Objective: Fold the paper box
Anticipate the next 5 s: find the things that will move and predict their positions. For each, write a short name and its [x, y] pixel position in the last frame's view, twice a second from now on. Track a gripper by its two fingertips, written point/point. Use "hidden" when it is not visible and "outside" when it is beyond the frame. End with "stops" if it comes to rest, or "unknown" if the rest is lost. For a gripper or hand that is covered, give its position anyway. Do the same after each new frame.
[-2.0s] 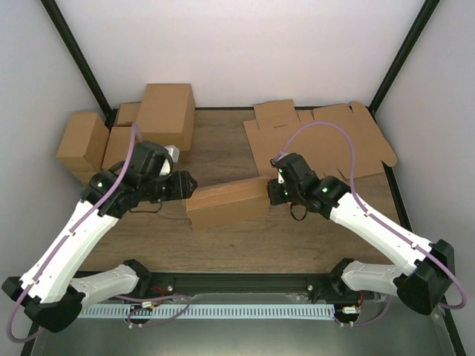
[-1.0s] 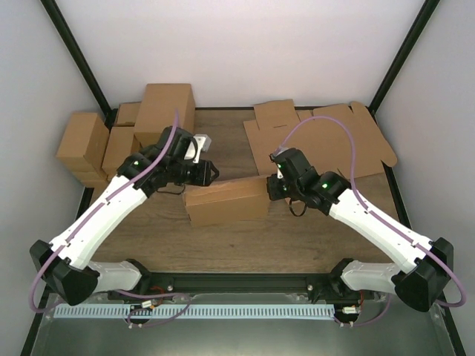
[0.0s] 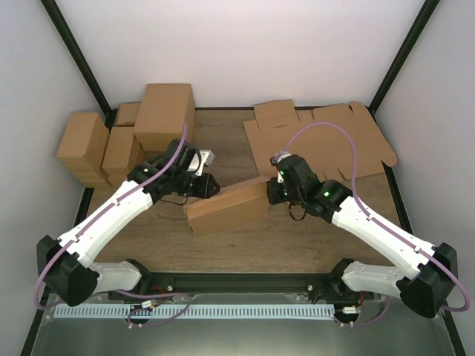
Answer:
robot's left gripper: [213, 188]/[219, 189] [213, 190]/[218, 190] [210, 178]/[217, 179] [208, 179]/[209, 179] [209, 197]/[209, 197] [209, 204]/[209, 204] [209, 205]/[209, 205] [209, 209]/[209, 209] [208, 195]/[208, 195] [204, 205]/[204, 205] [204, 201]/[204, 201]
robot's right gripper: [268, 185]/[269, 185] [266, 187]/[267, 186] [261, 194]/[275, 190] [255, 165]/[255, 165] [240, 176]/[240, 176] [244, 192]/[244, 192] [242, 172]/[242, 172] [244, 185]/[244, 185] [245, 189]/[245, 189] [244, 176]/[244, 176] [245, 183]/[246, 183]

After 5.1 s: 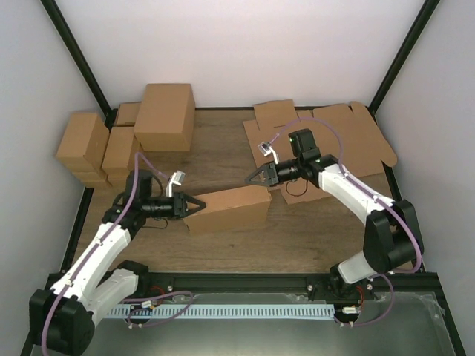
brown cardboard box: [227, 209] [227, 210] [227, 210] [225, 209] [223, 210] [221, 210] [221, 210] [221, 211] [222, 209] [223, 207] [222, 198]
robot's left gripper: [205, 206]/[205, 206] [204, 195]/[204, 195] [204, 201]/[204, 201] [201, 212]/[201, 212] [192, 201]/[197, 198] [180, 223]/[195, 210] [183, 233]/[191, 217] [185, 232]/[191, 214] [187, 238]/[197, 219] [192, 231]/[199, 212] [194, 220]/[198, 208]
robot's right gripper: [246, 181]/[246, 181] [249, 192]/[249, 192] [250, 194]/[250, 194] [253, 198]/[253, 198] [259, 229]/[261, 229] [250, 199]/[259, 199] [251, 186]/[261, 187] [250, 187]/[256, 188] [254, 183]/[256, 184] stops

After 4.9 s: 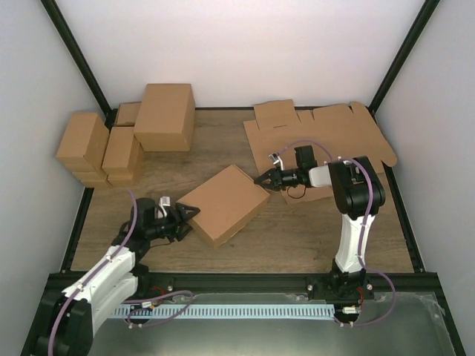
brown cardboard box: [223, 205] [220, 177] [184, 120] [161, 93] [154, 91] [156, 96] [158, 100] stops
robot's left gripper: [195, 224]/[199, 210] [191, 197]/[196, 185] [161, 130]/[164, 116] [143, 118]/[141, 103] [143, 120]/[140, 105] [148, 120]/[145, 105] [148, 120]/[145, 105] [149, 128]/[145, 104] [147, 136]/[143, 111] [137, 128]/[142, 102] [152, 173]/[169, 164]
robot's right gripper: [255, 182]/[257, 183] [256, 162]/[263, 164] [273, 141]/[284, 141] [276, 143]/[287, 143] [276, 144]/[286, 144] [274, 148]/[285, 148] [273, 149]/[284, 150] [273, 150]/[283, 150] [272, 149]/[282, 150] [271, 148]/[285, 147] [282, 172]/[303, 163]

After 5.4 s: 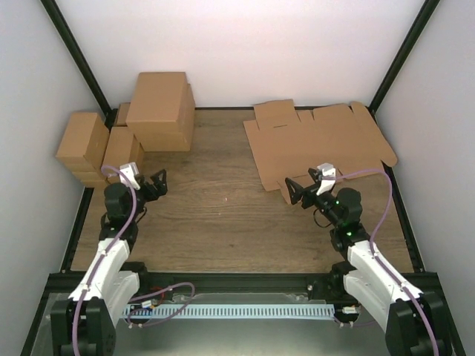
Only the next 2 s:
robot's left gripper: [144, 175]/[165, 170] [122, 179]/[146, 168] [123, 166]/[148, 159] [133, 163]/[158, 160] [133, 164]/[159, 162]
robot's right gripper: [287, 179]/[310, 169] [292, 169]/[318, 162] [307, 162]/[332, 158] [306, 167]/[332, 164] [306, 167]/[332, 163]

